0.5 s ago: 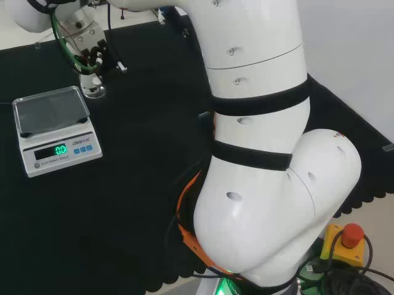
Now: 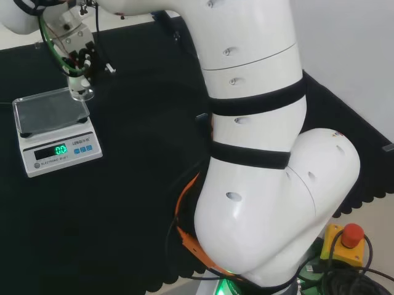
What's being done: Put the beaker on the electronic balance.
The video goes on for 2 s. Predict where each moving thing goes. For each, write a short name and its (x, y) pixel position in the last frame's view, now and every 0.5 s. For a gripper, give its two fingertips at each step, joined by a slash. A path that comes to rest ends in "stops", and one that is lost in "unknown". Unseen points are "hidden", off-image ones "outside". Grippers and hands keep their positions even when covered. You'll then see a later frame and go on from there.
small glass beaker: (81, 88) (70, 92) (63, 99) (60, 106) (60, 109)
robot gripper: (80, 92)/(79, 80) (69, 96)/(68, 84) (62, 101)/(61, 90) (58, 108)/(58, 96) (58, 111)/(58, 99)

